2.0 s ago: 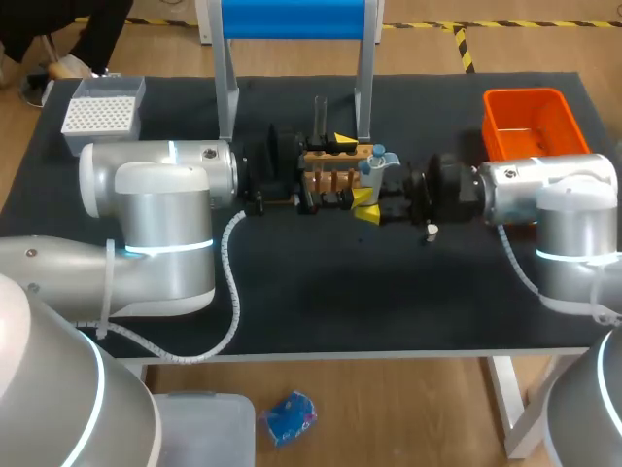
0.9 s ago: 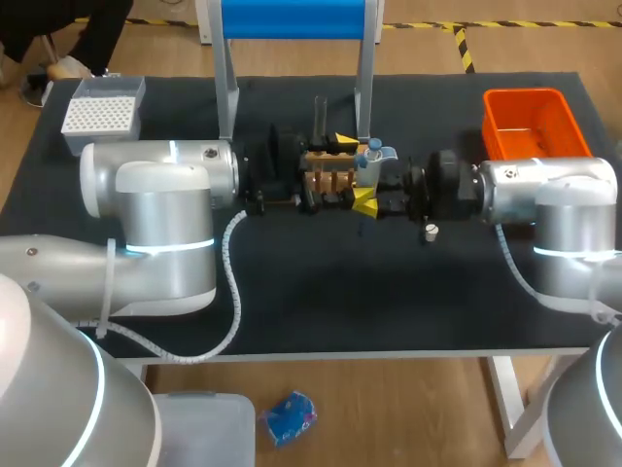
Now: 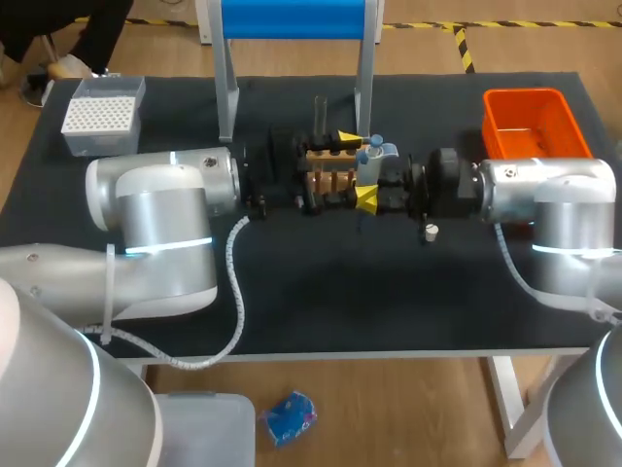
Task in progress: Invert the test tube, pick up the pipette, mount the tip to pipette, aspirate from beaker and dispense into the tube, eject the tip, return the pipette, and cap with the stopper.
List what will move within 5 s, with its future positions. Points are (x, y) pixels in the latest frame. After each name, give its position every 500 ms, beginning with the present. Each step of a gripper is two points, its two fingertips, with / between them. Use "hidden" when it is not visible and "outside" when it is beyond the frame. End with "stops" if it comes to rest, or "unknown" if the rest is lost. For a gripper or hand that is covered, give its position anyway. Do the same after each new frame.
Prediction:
robot's left gripper: (363, 144)/(377, 186) (364, 144)/(377, 186) (364, 148)/(376, 184) (368, 159)/(372, 171) stops
robot's right gripper: (349, 198)/(348, 186) (347, 197)/(346, 185) (348, 196)/(348, 184) (348, 202)/(347, 179) (359, 211)/(358, 168) (408, 188)/(410, 145) (407, 138)/(414, 95) (406, 138)/(413, 96) (410, 126)/(419, 86) (377, 77)/(387, 41) (342, 67)/(351, 32)

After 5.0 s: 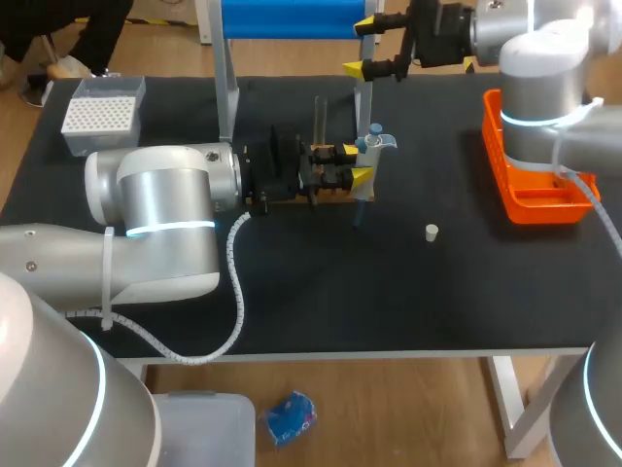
white and blue pipette: (367, 165) (363, 158) (300, 133) (255, 109) (235, 87) (232, 59) (233, 42) (231, 34) (229, 27) (233, 24) hidden
robot's left gripper: (368, 158)/(372, 169) (365, 151)/(369, 162) (303, 119)/(308, 130) (253, 109)/(258, 119) (237, 95)/(243, 106) (229, 46)/(238, 54) (232, 25)/(242, 31) (238, 22)/(248, 27) (223, 18)/(234, 22) (228, 7)/(239, 11) (231, 13)/(243, 16)

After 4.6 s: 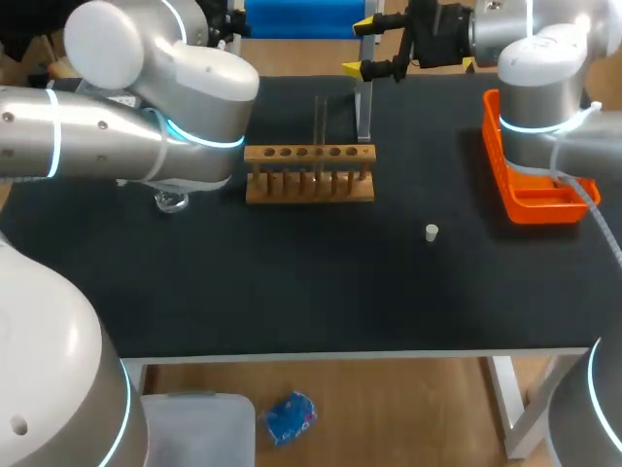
white and blue pipette: (234, 23) hidden hidden hidden (246, 23) (249, 25) (250, 28) (250, 33) stops
robot's left gripper: (229, 9)/(241, 12) (231, 14)/(243, 16) (231, 15)/(242, 17) (231, 19)/(242, 21) (234, 21)/(245, 23) (231, 19)/(257, 25) (228, 8)/(271, 18) outside/(262, 21) (236, 20)/(259, 52) (236, 29)/(250, 62) (240, 39)/(253, 70)

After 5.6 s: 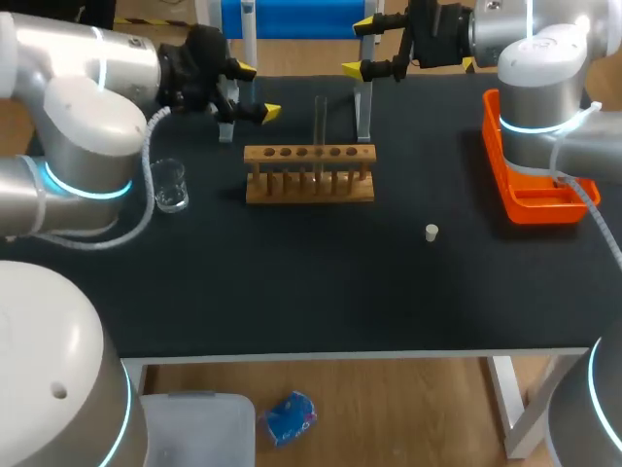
robot's left gripper: (257, 76)/(278, 108) (267, 88)/(293, 116) stops
robot's right gripper: (340, 67)/(350, 33) (340, 67)/(350, 33) (340, 67)/(350, 33) (381, 108)/(391, 73) (450, 178)/(460, 142) (479, 232)/(485, 195) (459, 252)/(464, 215) (455, 251)/(460, 216) (446, 256)/(450, 222) (434, 251)/(438, 218) (428, 241)/(431, 220)

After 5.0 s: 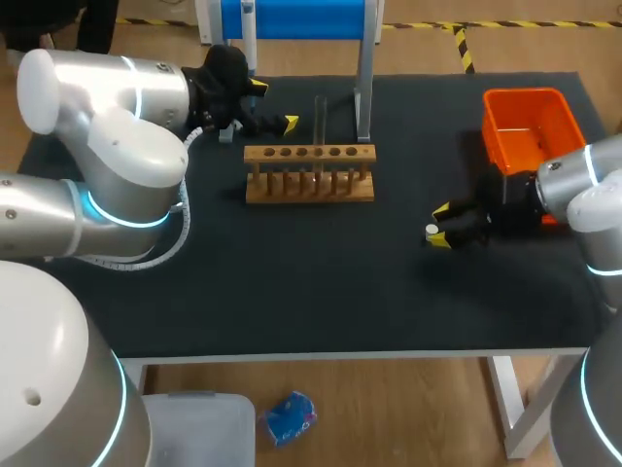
small white stopper: (431, 233) (431, 233) (431, 233) (431, 233) (431, 232) (428, 200) (425, 169) (418, 143) (406, 125) (380, 100) (345, 83)
robot's right gripper: (428, 241)/(431, 220) (425, 238)/(428, 221) (422, 238)/(425, 223) (423, 235)/(424, 227) (424, 232)/(425, 226) (425, 218)/(426, 211) (419, 167)/(421, 161) (415, 149)/(417, 142) (414, 147)/(415, 141) (372, 96)/(373, 90) (332, 80)/(333, 74)

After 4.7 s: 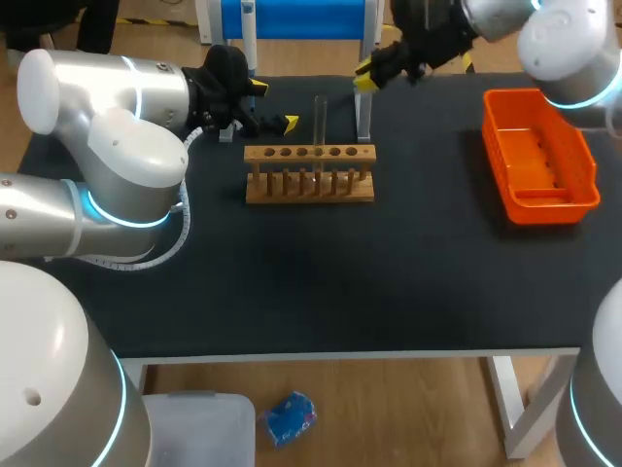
small white stopper: (362, 85) (334, 83) (332, 85) (327, 85) (321, 86) (321, 91) (321, 97) stops
robot's right gripper: (353, 86)/(354, 80) (327, 83)/(327, 76) (325, 85)/(325, 79) (320, 86)/(320, 79) (313, 86)/(313, 80) (312, 97)/(312, 92) (312, 101)/(312, 96) (312, 105)/(312, 93) (316, 97)/(315, 65) (314, 86)/(312, 75) (310, 87)/(310, 86)

